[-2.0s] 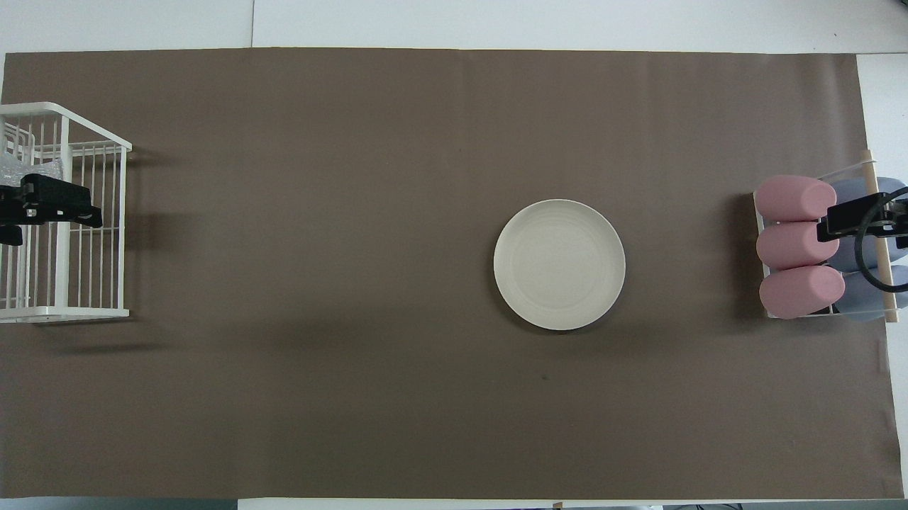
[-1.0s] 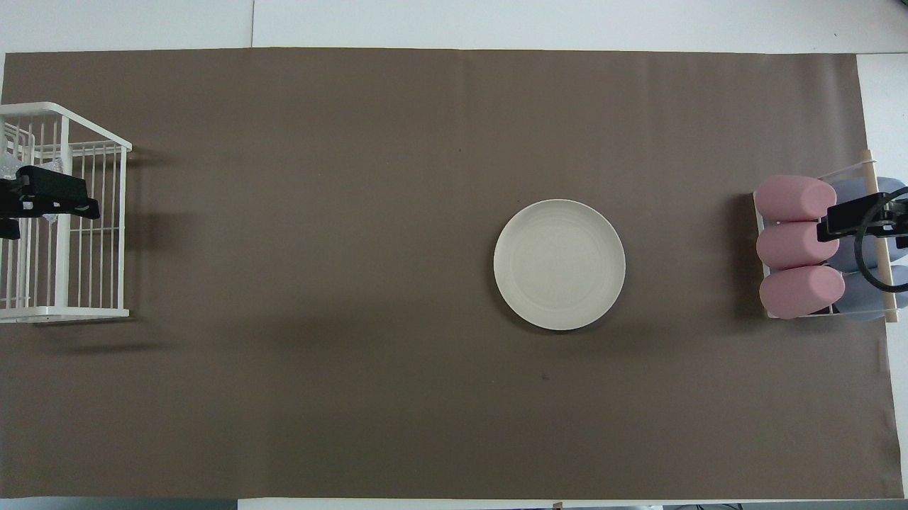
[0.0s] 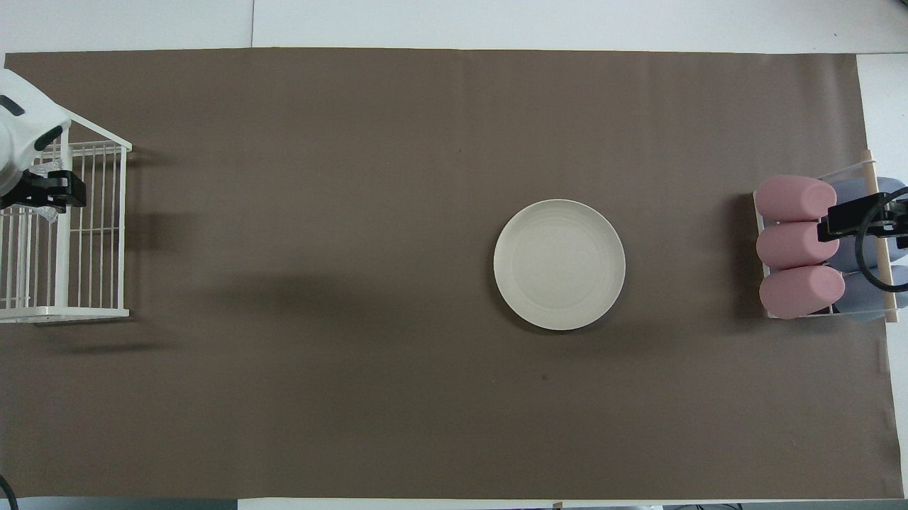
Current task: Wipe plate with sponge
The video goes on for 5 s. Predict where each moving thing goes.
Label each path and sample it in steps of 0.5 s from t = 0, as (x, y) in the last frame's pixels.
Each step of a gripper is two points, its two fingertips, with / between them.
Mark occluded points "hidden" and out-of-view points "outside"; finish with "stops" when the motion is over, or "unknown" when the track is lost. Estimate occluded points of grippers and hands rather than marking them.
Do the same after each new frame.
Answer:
silver mesh sponge: (28, 184) hidden hidden hidden hidden hidden hidden (135, 191) (218, 202) (275, 228) (334, 243)
robot's left gripper: (71, 193)/outside (85, 180)/(8, 166) (82, 183)/(8, 168) (51, 182)/(27, 178) (40, 181)/(35, 180) (25, 168)/(20, 167) (28, 171)/(23, 171) (111, 173)/(108, 175) (210, 184)/(209, 187) (257, 209)/(256, 211) (321, 228)/(321, 230)
robot's right gripper: outside/(836, 232) (855, 257)/(794, 207) (754, 266)/(725, 194) (676, 281)/(650, 208) (573, 275)/(561, 203) (503, 271)/(501, 202) (454, 284)/(450, 217) (411, 279)/(409, 214) (392, 288)/(389, 224) stops

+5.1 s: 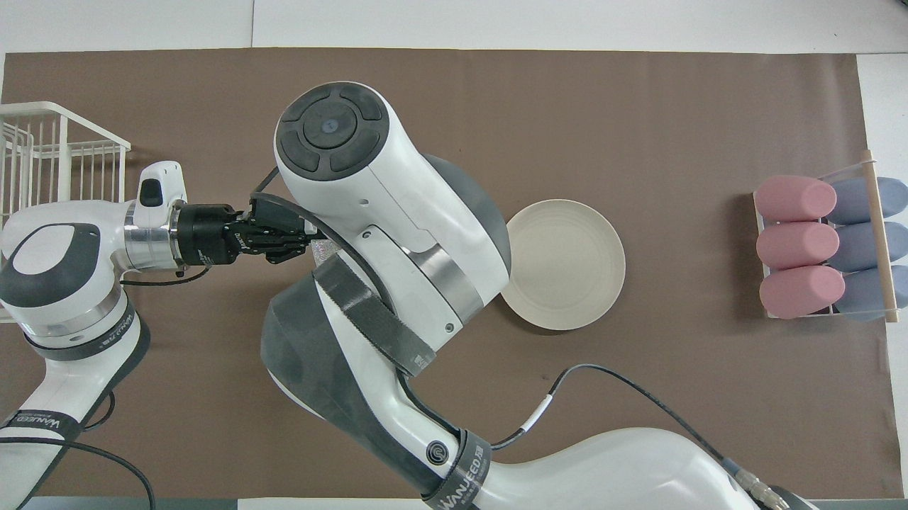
silver mesh sponge: (350, 245) (356, 248) (357, 249) (357, 249) (357, 249) (357, 249) hidden (416, 222) (503, 228) (547, 243) (573, 254)
robot's left gripper: (333, 229)/(334, 231) (338, 230)/(338, 232) (342, 231)/(342, 233) (343, 233)/(343, 235) (343, 234)/(343, 236) (343, 235)/(344, 237) (334, 225)/(343, 247) (323, 219)/(336, 250) (318, 233)/(318, 257) (292, 226)/(273, 247) (240, 215)/(197, 235)
robot's right gripper: (391, 289)/(388, 224) (389, 288)/(386, 223) (386, 284)/(377, 218) (379, 276)/(369, 215) (375, 260)/(371, 233) (374, 249)/(372, 240) (382, 241)/(380, 234) (464, 215)/(463, 208) (522, 235)/(521, 229) (565, 242)/(564, 236) (586, 254)/(585, 249)

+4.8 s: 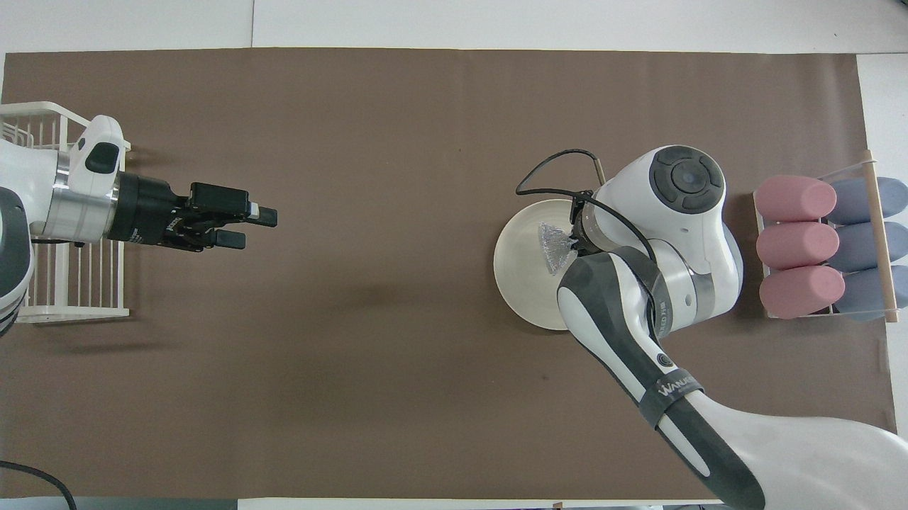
silver mesh sponge: (566, 248) (580, 260) (564, 263) (523, 264) (523, 262) (567, 254) (582, 257) (543, 264) (503, 274) (534, 262) (572, 246)
robot's left gripper: (264, 218)/(231, 239) (200, 216)/(142, 232) (136, 230)/(63, 242) (132, 232)/(56, 245) (130, 232)/(54, 246) (118, 230)/(42, 246) (123, 228)/(47, 244) (120, 224)/(45, 240) (123, 219)/(47, 234) stops
robot's right gripper: (578, 248)/(577, 242) (589, 259)/(588, 254) (560, 260)/(559, 254) (524, 263)/(524, 257) (531, 258)/(530, 253) (574, 250)/(573, 245) (592, 253)/(591, 248) (549, 259)/(548, 253) (508, 270)/(507, 265) (541, 255)/(541, 250) (587, 243)/(586, 238)

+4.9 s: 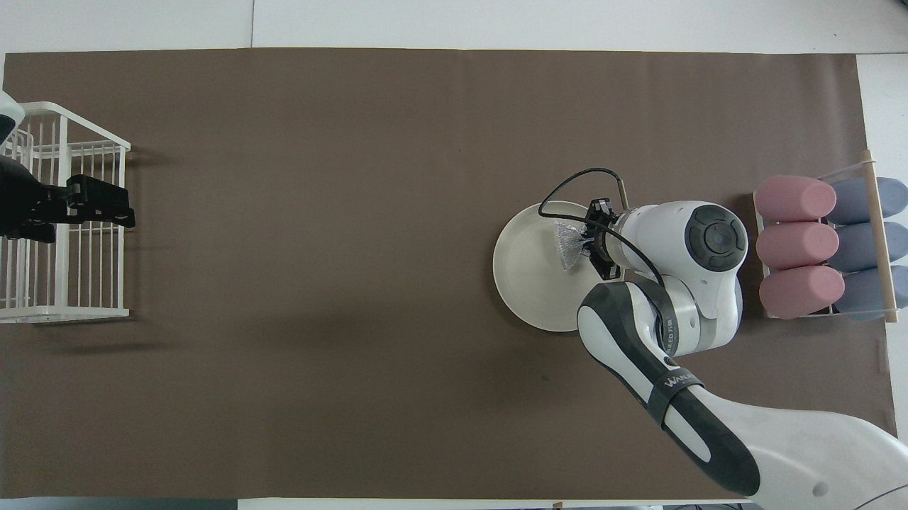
silver mesh sponge: (579, 246) (551, 244) (516, 241) (482, 239) hidden hidden hidden hidden hidden hidden hidden
robot's left gripper: (126, 219)/(50, 234) (127, 219)/(51, 234) (160, 215)/(103, 239) (231, 212)/(210, 243) (284, 232)/(279, 253) (324, 253)/(320, 269) (330, 254)/(330, 272) (349, 263)/(348, 275) (353, 272)/(353, 273) stops
robot's right gripper: (583, 241)/(582, 236) (582, 250)/(581, 244) (524, 240)/(523, 234) (447, 239)/(447, 233) (392, 278)/(392, 271) (388, 290)/(387, 283) (391, 285)/(391, 278) (391, 284)/(391, 277) (392, 283)/(392, 276) (392, 283)/(392, 276) (392, 290)/(392, 267)

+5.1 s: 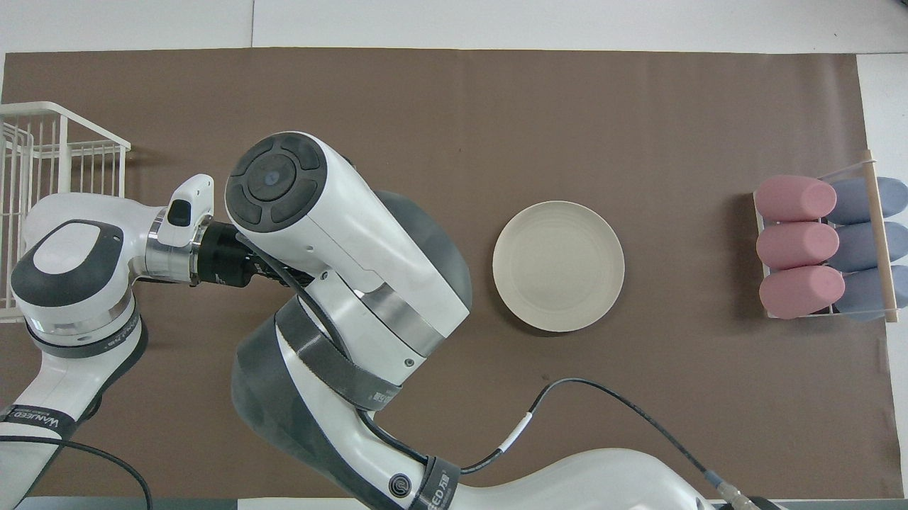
silver mesh sponge: hidden hidden (340, 273) (302, 257) (245, 263) hidden hidden hidden hidden hidden hidden
robot's left gripper: (351, 274)/(351, 275) (345, 277)/(345, 277) (306, 257)/(306, 258) (261, 240)/(259, 241) (206, 254)/(203, 254) (109, 253)/(106, 253) (19, 217)/(15, 216) (11, 186)/(8, 185) (26, 178)/(23, 178) (50, 185)/(47, 185) (76, 187)/(31, 179)
robot's right gripper: (392, 295)/(392, 259) (417, 280)/(418, 216) (494, 224)/(484, 156) (654, 216)/(622, 145) (845, 231)/(769, 174) (899, 216)/(811, 201) (879, 272)/(792, 259) (867, 269)/(781, 262) (898, 260)/(814, 264) (886, 249)/(801, 256) (877, 248)/(791, 253)

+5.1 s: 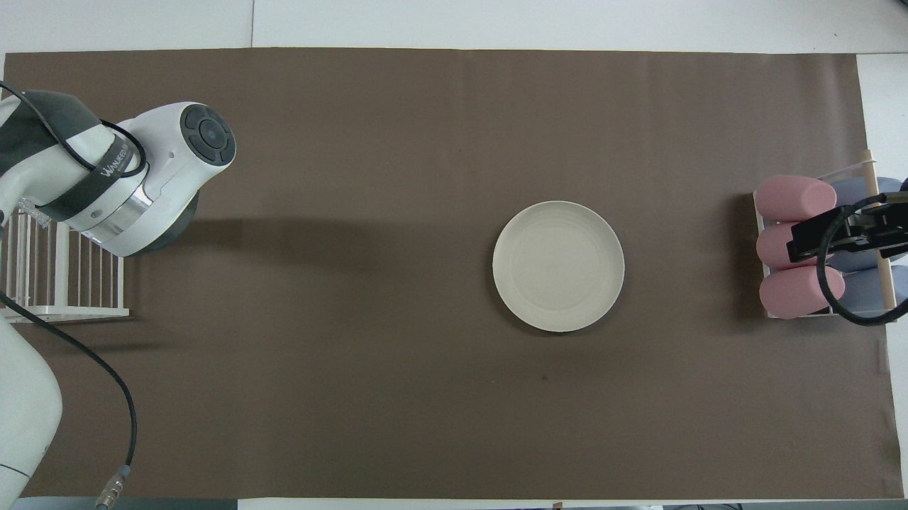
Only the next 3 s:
robot's left gripper: (85, 188)/(26, 178) (104, 164)/(24, 169) (87, 140)/(9, 164) (60, 187)/outside (86, 229)/(6, 246) (93, 244)/(15, 261) (90, 238)/(12, 256)
robot's right gripper: (880, 247)/(794, 252) outside/(834, 250) outside/(829, 251) (907, 251)/(828, 252) (907, 242)/(828, 243) outside/(828, 227) outside/(828, 224)

